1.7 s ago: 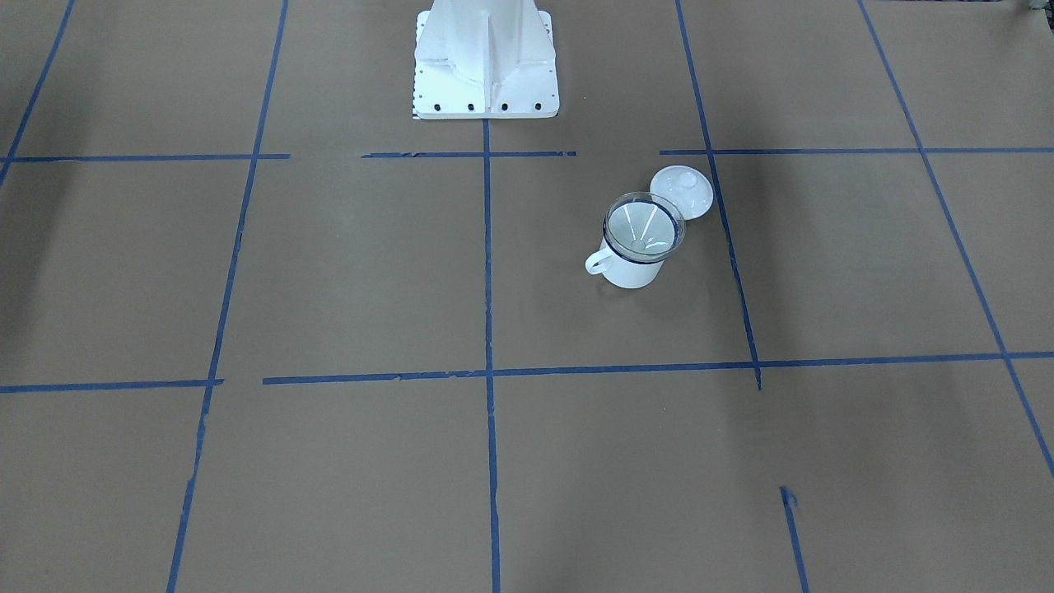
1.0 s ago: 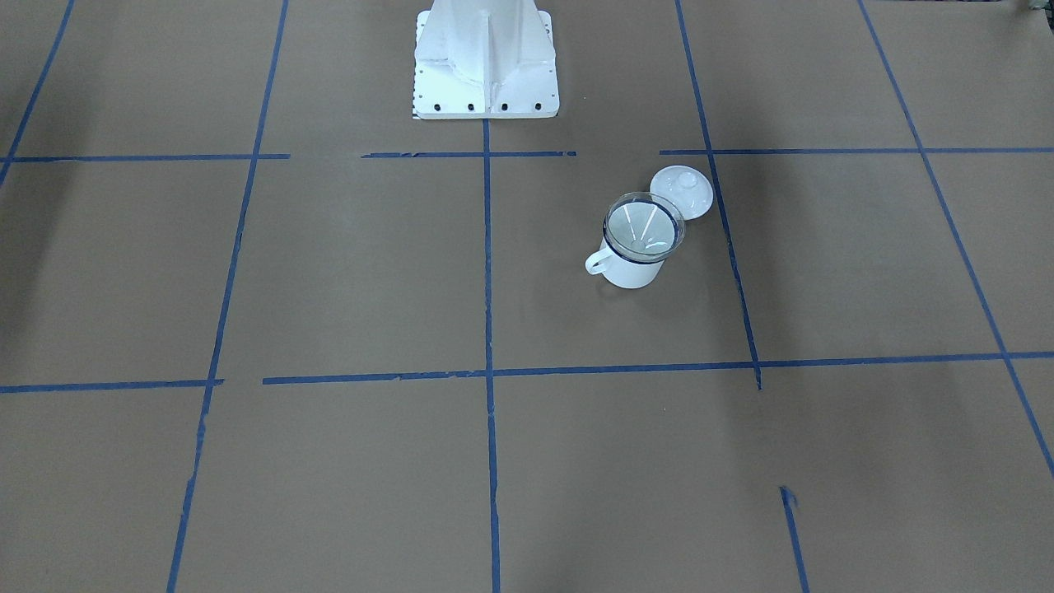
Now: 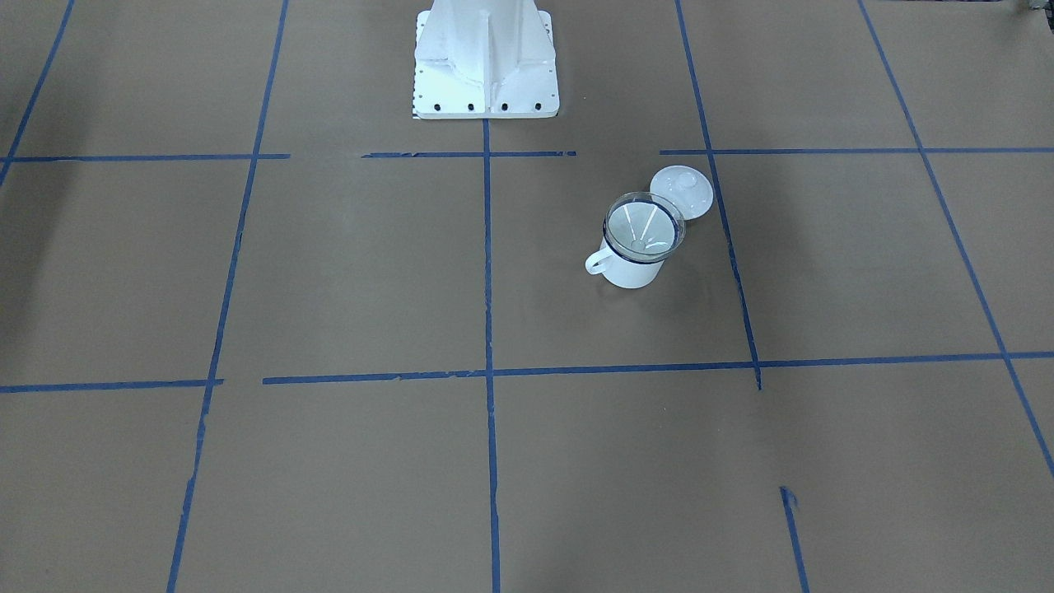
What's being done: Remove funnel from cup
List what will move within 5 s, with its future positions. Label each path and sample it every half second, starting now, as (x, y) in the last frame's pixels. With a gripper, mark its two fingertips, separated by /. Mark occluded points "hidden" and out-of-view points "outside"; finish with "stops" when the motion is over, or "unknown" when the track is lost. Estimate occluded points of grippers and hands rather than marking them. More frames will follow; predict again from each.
clear plastic funnel: (641, 232) (641, 232) (641, 232) (641, 232) (641, 232) (641, 231) (641, 229) (660, 248) (686, 273) (716, 365) (736, 438)
robot's left gripper: outside outside/(1044, 287) (866, 266)/(805, 264) (687, 232)/(627, 238) (632, 224)/(576, 231) (625, 228)/(580, 235) (607, 233)/(604, 233) (629, 204)/(626, 205) (662, 247)/(659, 248) (689, 389)/(687, 391) (729, 449)/(728, 450)

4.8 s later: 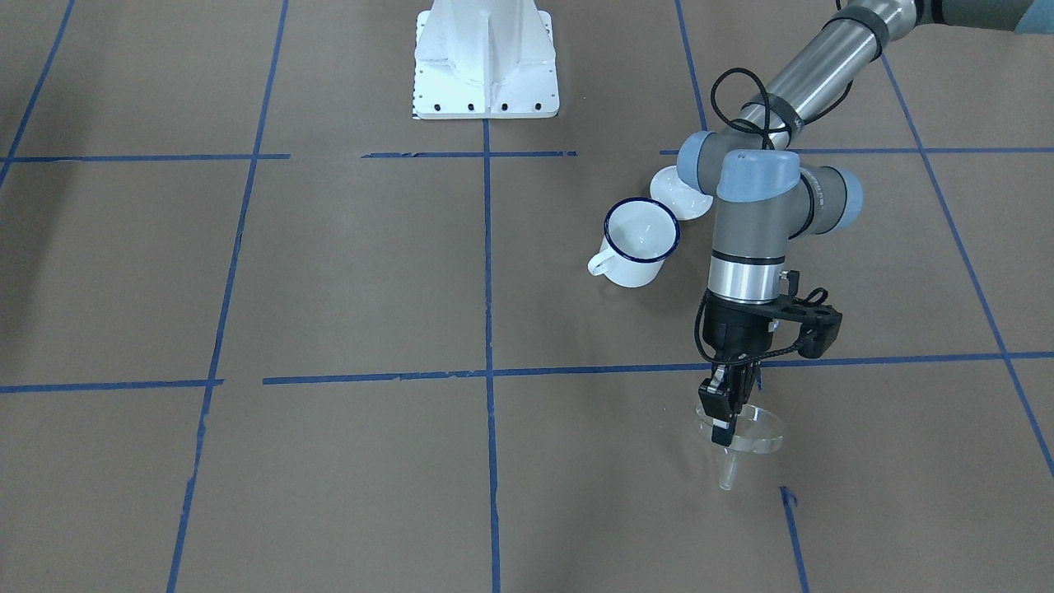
robot's left gripper: (722, 442)/(721, 443) (734, 452)/(733, 453) (743, 436)/(723, 457) (764, 368)/(727, 382) (822, 235)/(776, 234) (782, 180)/(734, 176) (726, 171)/(676, 173) (711, 182)/(661, 187) (711, 184)/(662, 189) (709, 184)/(660, 189) (703, 187)/(664, 191)

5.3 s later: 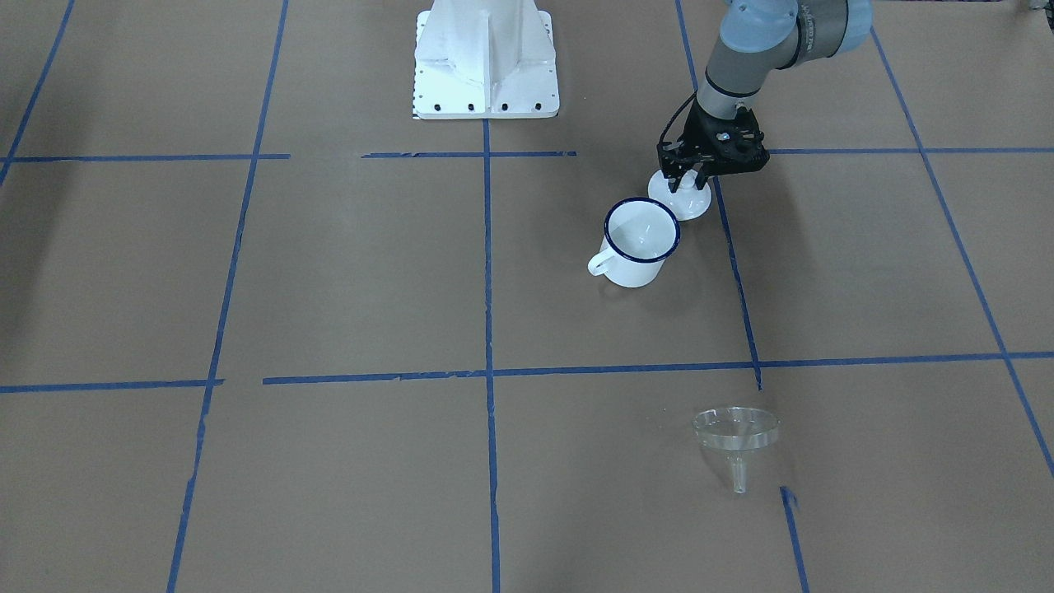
white round lid: (679, 193) (680, 191) (690, 180) (700, 167) (686, 179) (654, 208) (649, 217) (646, 223) stops
robot's left gripper: (695, 189)/(671, 191) (693, 187)/(674, 189) (716, 159)/(696, 160) (732, 148)/(712, 149) (689, 171)/(667, 173) (665, 198)/(643, 200) (672, 216)/(649, 218) (664, 218)/(641, 220) stops

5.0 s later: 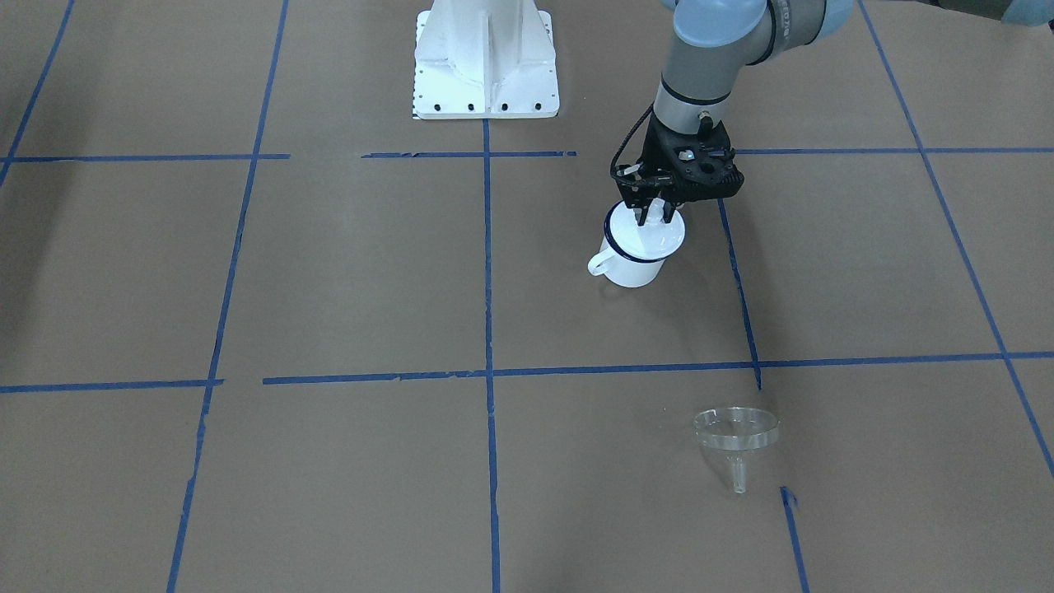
robot's left gripper: (663, 221)/(640, 223) (662, 221)/(640, 223) (663, 221)/(640, 223) (668, 218)/(632, 222) (687, 209)/(626, 210) (823, 220)/(754, 209) (1051, 200)/(978, 184) outside/(1048, 153) outside outside outside

